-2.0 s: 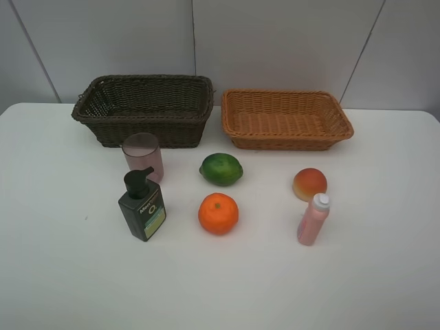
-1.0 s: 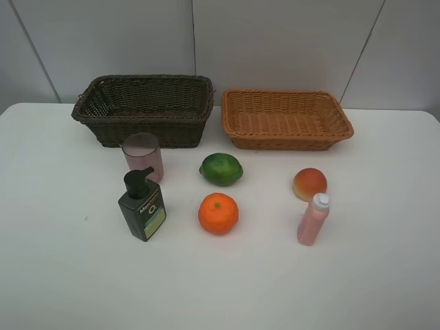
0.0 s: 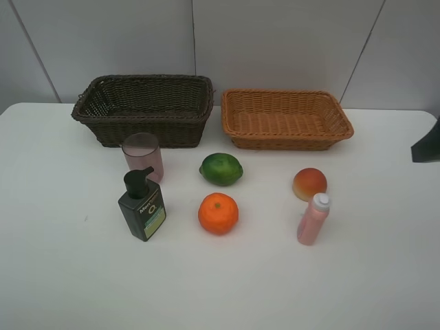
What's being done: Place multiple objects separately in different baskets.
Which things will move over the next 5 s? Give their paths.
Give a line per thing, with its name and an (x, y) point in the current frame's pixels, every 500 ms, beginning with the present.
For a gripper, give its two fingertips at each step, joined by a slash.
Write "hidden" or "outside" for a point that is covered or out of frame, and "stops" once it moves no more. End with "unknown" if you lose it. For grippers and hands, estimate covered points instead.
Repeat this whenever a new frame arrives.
red-yellow peach: (310, 184) (310, 184) (310, 184) (310, 184) (310, 184) (311, 185) (313, 185) (314, 157) (300, 115) (291, 108) (288, 118)
black robot gripper: (413, 161)/(439, 157) (336, 153)/(391, 150) (293, 160)/(340, 164) (288, 173)/(334, 180) (285, 186)/(330, 192) (289, 188)/(330, 191) (293, 190)/(329, 190) (294, 163)/(330, 157) (281, 122)/(317, 112) (274, 114)/(306, 105) (273, 120)/(304, 115)

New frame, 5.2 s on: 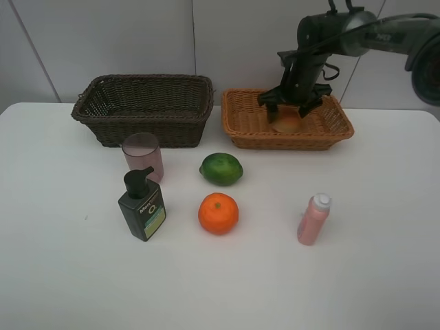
pink bottle with white cap: (313, 219) (313, 219) (313, 219) (313, 219) (313, 219) (313, 219) (313, 219) (313, 219) (313, 220) (312, 220) (314, 208)
black robot gripper: (270, 121)/(302, 117) (278, 119)/(314, 114) (285, 116)/(325, 111) (297, 120)/(341, 115) (314, 151)/(364, 147) (298, 188)/(350, 184) (295, 202)/(345, 201) (291, 209)/(340, 208) (291, 216)/(335, 214) (293, 218)/(328, 215) (295, 206)/(325, 203)

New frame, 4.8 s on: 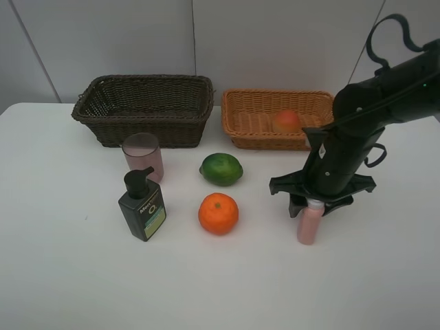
pink bottle with white cap: (311, 220) (318, 190) (303, 130) (235, 85) (203, 82) (198, 82) (188, 75) (177, 91) (175, 105) (179, 106) (179, 105)
black robot gripper: (292, 217)/(322, 214) (298, 191)/(329, 185) (284, 132)/(315, 122) (217, 83)/(245, 74) (187, 69)/(212, 63) (182, 67)/(207, 62) (175, 60)/(198, 56) (165, 78)/(188, 75) (164, 98)/(187, 95) (153, 101)/(197, 95) (174, 96)/(212, 85)

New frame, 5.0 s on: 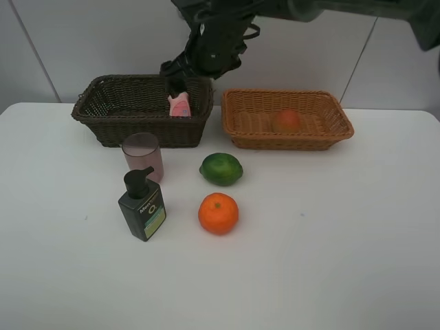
orange: (219, 213) (219, 213) (219, 213) (219, 213) (219, 213) (219, 213) (219, 213) (218, 214) (218, 215) (218, 215) (217, 204)
black robot gripper: (174, 96)/(212, 85) (195, 133)/(214, 118) (207, 177)/(227, 161) (206, 184)/(226, 171) (210, 211)/(227, 194) (216, 233)/(231, 213) (220, 240)/(229, 215) (222, 243)/(228, 212) (224, 245)/(226, 210) (225, 246)/(225, 208) (219, 234)/(225, 199)

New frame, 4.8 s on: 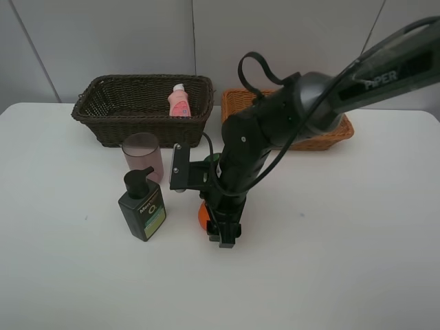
orange: (218, 215) (215, 186) (237, 135) (292, 100) (308, 102) (311, 112) (315, 114) (320, 111) stops
black robot gripper: (225, 246)/(225, 208) (209, 215)/(225, 186) (216, 154)/(254, 128) (270, 110)/(310, 96) (288, 109)/(326, 100) (292, 118)/(329, 110) (286, 122)/(323, 110) (272, 122)/(309, 102) (212, 160)/(238, 142) (195, 178)/(215, 163) (208, 186)/(226, 170)

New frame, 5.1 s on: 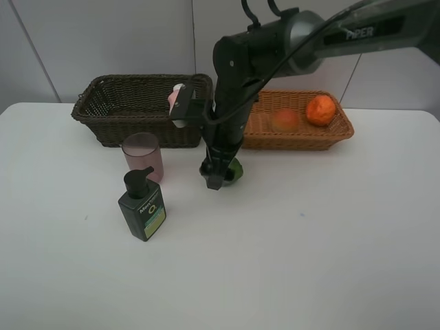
green lime: (221, 169) (221, 169) (221, 169) (221, 170) (221, 170) (222, 170) (227, 144) (265, 118) (276, 93) (269, 98) (261, 108)
black robot gripper: (213, 188)/(230, 172) (216, 190)/(230, 172) (217, 193)/(230, 173) (215, 193)/(229, 171) (214, 192)/(228, 170) (214, 191)/(229, 169) (213, 161)/(240, 140) (247, 128)/(284, 112) (257, 96)/(294, 87) (252, 100)/(286, 93) (245, 110)/(275, 105)

